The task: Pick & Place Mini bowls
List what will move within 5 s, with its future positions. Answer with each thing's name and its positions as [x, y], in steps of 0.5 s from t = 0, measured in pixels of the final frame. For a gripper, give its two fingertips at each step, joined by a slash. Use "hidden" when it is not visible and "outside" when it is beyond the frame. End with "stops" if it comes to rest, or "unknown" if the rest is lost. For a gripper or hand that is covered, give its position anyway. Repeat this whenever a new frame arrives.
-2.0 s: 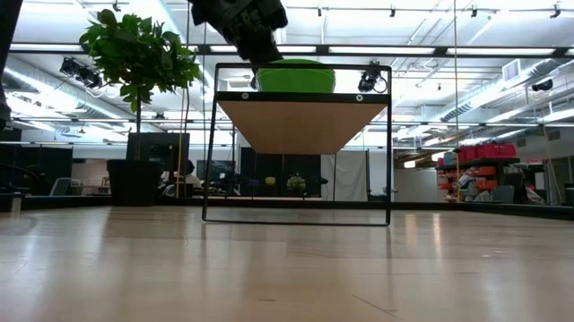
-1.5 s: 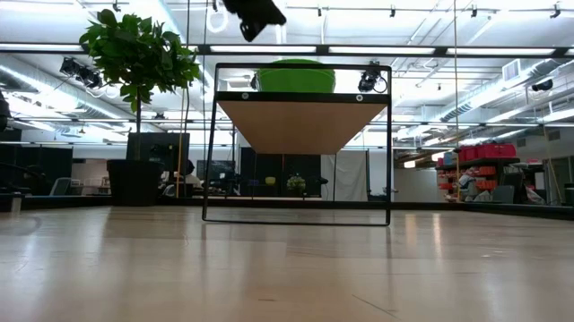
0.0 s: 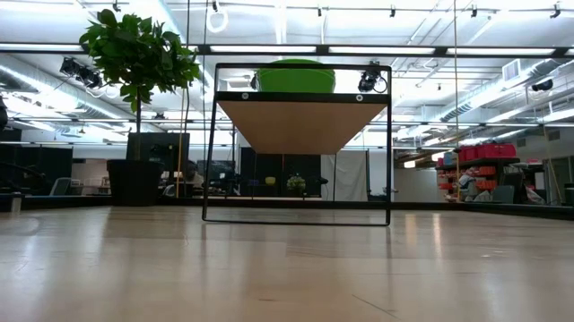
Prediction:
robot's left gripper: outside outside outside outside [171, 37]/[171, 37] [153, 48]/[153, 48] [141, 57]/[141, 57] [133, 84]/[133, 84] [133, 80]/[133, 80] [139, 88]/[139, 88] [141, 77]/[139, 75]

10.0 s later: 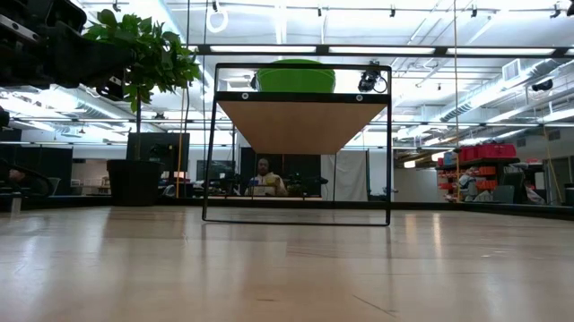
robot's right gripper: outside outside outside outside outside outside [459, 33]/[459, 33] [454, 61]/[454, 61] [453, 79]/[453, 79] stops

